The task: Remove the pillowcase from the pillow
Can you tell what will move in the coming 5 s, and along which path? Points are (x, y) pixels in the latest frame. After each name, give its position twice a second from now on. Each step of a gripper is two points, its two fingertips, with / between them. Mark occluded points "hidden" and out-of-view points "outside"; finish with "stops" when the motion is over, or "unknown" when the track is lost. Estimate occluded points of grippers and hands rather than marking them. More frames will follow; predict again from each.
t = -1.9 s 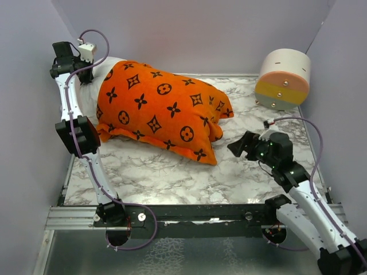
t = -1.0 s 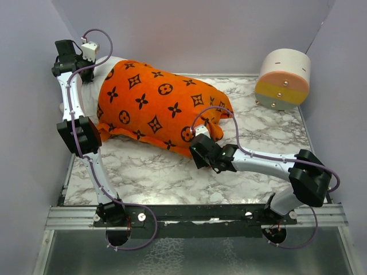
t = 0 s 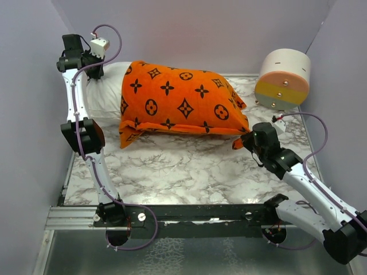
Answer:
white pillow: (161, 97) (187, 114) (196, 122) (187, 122) (187, 110) (189, 101) (188, 100) (188, 100) (188, 100) (188, 100) (181, 93)
orange patterned pillowcase: (178, 101) (206, 114) (215, 121) (205, 120) (202, 111) (202, 105) (201, 104) (201, 104) (201, 104) (201, 103) (193, 96)
robot's left gripper: (100, 73)/(101, 74) (84, 72)/(85, 72) (91, 85)/(107, 92) (125, 120)/(133, 132) (129, 68)/(144, 80) (91, 75)/(108, 85) (107, 100)/(117, 112) (120, 97)/(128, 111) (114, 92)/(124, 106) (130, 109)/(131, 110) (114, 101)/(115, 101)
robot's right gripper: (245, 136)/(245, 137) (260, 136)/(260, 137) (264, 141)/(265, 141) (230, 149)/(230, 150) (219, 150)/(219, 150) (213, 148)/(214, 148) (214, 148)/(215, 148) (216, 149)/(217, 149) (217, 149)/(218, 149) (219, 147)/(219, 147) (247, 145)/(247, 146)

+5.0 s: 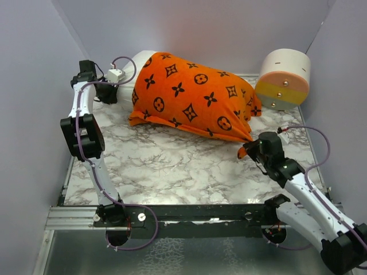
white pillow: (181, 93) (181, 93) (169, 96) (165, 92) (161, 86) (171, 75) (182, 72) (181, 81) (182, 89) (183, 95) (183, 94)
orange patterned pillowcase: (193, 96) (192, 96) (179, 103) (176, 103) (168, 107) (164, 105) (167, 109) (166, 120) (167, 124) stops
robot's left gripper: (114, 101)/(115, 101) (110, 98)/(111, 98) (100, 74)/(101, 75) (118, 45)/(119, 46) (126, 35)/(126, 35) (163, 9)/(164, 10) (160, 32)/(161, 34) (164, 52)/(164, 54) (164, 66)/(165, 68) (140, 47)/(153, 77) (118, 86)/(128, 105)
robot's right gripper: (247, 145)/(247, 146) (252, 148)/(253, 149) (238, 139)/(253, 149) (219, 85)/(235, 86) (192, 86)/(200, 88) (177, 99)/(186, 92) (196, 108)/(212, 95) (214, 58)/(234, 25) (174, 69)/(184, 40) (185, 71)/(186, 70) (191, 62)/(192, 61)

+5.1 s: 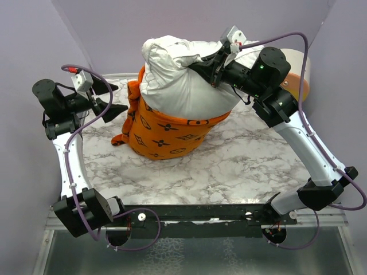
white pillow: (183, 94) (183, 93) (184, 91) (187, 89) (191, 91) (188, 90) (172, 83) (167, 86) (167, 82) (166, 76) (165, 77)
orange patterned pillowcase: (167, 126) (167, 126) (168, 125) (171, 123) (171, 124) (171, 124) (171, 122) (171, 123) (170, 120) (170, 115) (170, 115)
robot's left gripper: (119, 87)/(128, 106) (137, 94)/(138, 97) (143, 99)/(143, 99) (135, 106)/(136, 107) (135, 115)/(136, 116) (117, 106)/(124, 127) (124, 59)/(139, 85) (131, 50)/(144, 72) (148, 61)/(148, 62) (128, 52)/(129, 53) (127, 55)/(128, 56)
robot's right gripper: (191, 62)/(192, 61) (190, 62)/(191, 61) (192, 58)/(193, 57) (211, 48)/(212, 48) (236, 53)/(237, 53) (249, 41)/(250, 41) (177, 45)/(178, 44) (143, 64)/(144, 63) (183, 85)/(196, 69) (209, 126)/(222, 119) (204, 103)/(212, 94)

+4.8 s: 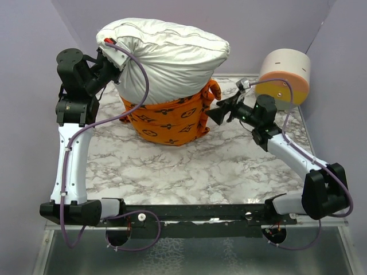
white pillow: (165, 77) (165, 76) (165, 77) (159, 78) (155, 76) (171, 80) (186, 89) (187, 97) (198, 102) (199, 104) (196, 106)
orange patterned pillowcase: (170, 115) (170, 115) (170, 117) (166, 122) (165, 121) (166, 122) (164, 122) (161, 120) (161, 112) (159, 113) (155, 116)
robot's left gripper: (128, 55)/(128, 55) (127, 55)/(128, 55) (125, 52)/(126, 52) (118, 48)/(119, 49) (108, 45)/(109, 46) (135, 44)/(136, 45) (175, 64)/(175, 65) (148, 55)/(163, 79) (115, 101)/(125, 116) (120, 97)/(129, 113) (120, 104)/(127, 118)
robot's right gripper: (205, 112)/(215, 103) (206, 99)/(206, 98) (208, 114)/(208, 114) (200, 128)/(200, 128) (202, 135)/(202, 135) (210, 95)/(227, 83) (187, 51)/(206, 31) (196, 79)/(198, 76) (221, 88)/(223, 87) (219, 93)/(220, 91) (219, 91)/(219, 89)

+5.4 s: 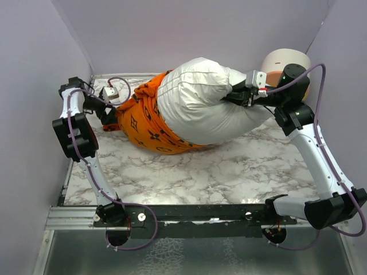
white pillow: (194, 108) (195, 102) (196, 95) (203, 96) (216, 107) (224, 87) (231, 89) (238, 96) (242, 103) (245, 110) (241, 117)
orange patterned pillowcase: (151, 119) (148, 116) (144, 115) (144, 118) (152, 125) (151, 120) (165, 120) (181, 121) (188, 121) (188, 121) (182, 122)
robot's left gripper: (114, 107)/(119, 121) (119, 128)/(119, 128) (93, 127)/(94, 127) (82, 126)/(83, 126) (79, 126)/(80, 127) (74, 124)/(75, 124) (70, 122)/(71, 123) (118, 99)/(123, 121) (156, 144)/(151, 163) (164, 144)/(162, 162) (150, 145)/(151, 145)
robot's right gripper: (217, 95)/(217, 93) (220, 79)/(221, 78) (233, 56)/(235, 55) (250, 56)/(252, 55) (269, 65)/(270, 66) (281, 40)/(283, 41) (277, 34)/(279, 34) (293, 47)/(295, 47) (297, 62)/(299, 63) (301, 77)/(303, 77) (303, 94)/(305, 95)

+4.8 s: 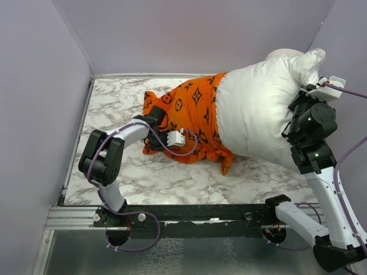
white pillow: (246, 114) (234, 121) (218, 138) (198, 152) (193, 156) (199, 138) (204, 123) (200, 123) (216, 119) (226, 120) (224, 124)
orange patterned pillowcase: (188, 122) (176, 121) (158, 131) (146, 135) (146, 136) (148, 130) (148, 125) (142, 125) (156, 121) (168, 119) (169, 119)
robot's left gripper: (162, 150)/(162, 152) (134, 134)/(134, 134) (96, 140)/(97, 141) (85, 143)/(85, 144) (94, 149)/(95, 150) (107, 136)/(107, 137) (80, 140)/(81, 141) (61, 147)/(61, 148) (57, 141)/(67, 155) (128, 130)/(135, 148) (142, 144)/(144, 147)
robot's right gripper: (304, 86)/(306, 86) (297, 96)/(299, 97) (284, 121)/(290, 123) (249, 144)/(266, 153) (242, 155)/(255, 164) (233, 133)/(234, 133) (258, 100)/(259, 100) (258, 101)/(259, 102) (277, 78)/(282, 83) (270, 101)/(283, 112) (276, 97)/(293, 111)

